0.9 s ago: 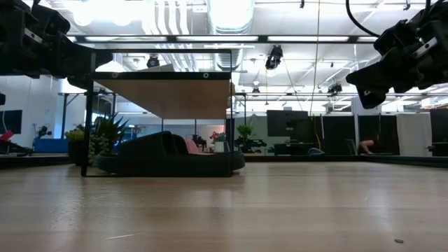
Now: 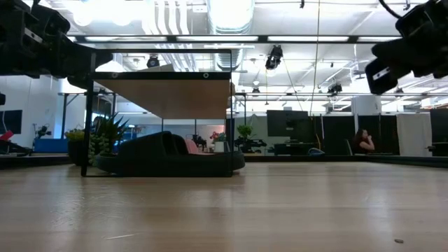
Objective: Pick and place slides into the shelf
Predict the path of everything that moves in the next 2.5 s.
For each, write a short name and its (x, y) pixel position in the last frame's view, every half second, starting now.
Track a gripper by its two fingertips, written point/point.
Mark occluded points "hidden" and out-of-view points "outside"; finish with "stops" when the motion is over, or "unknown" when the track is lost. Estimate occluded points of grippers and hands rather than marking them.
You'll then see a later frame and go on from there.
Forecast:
robot's right gripper: (372, 49)/(372, 49) (379, 42)/(379, 42) (377, 44)/(377, 44) stops

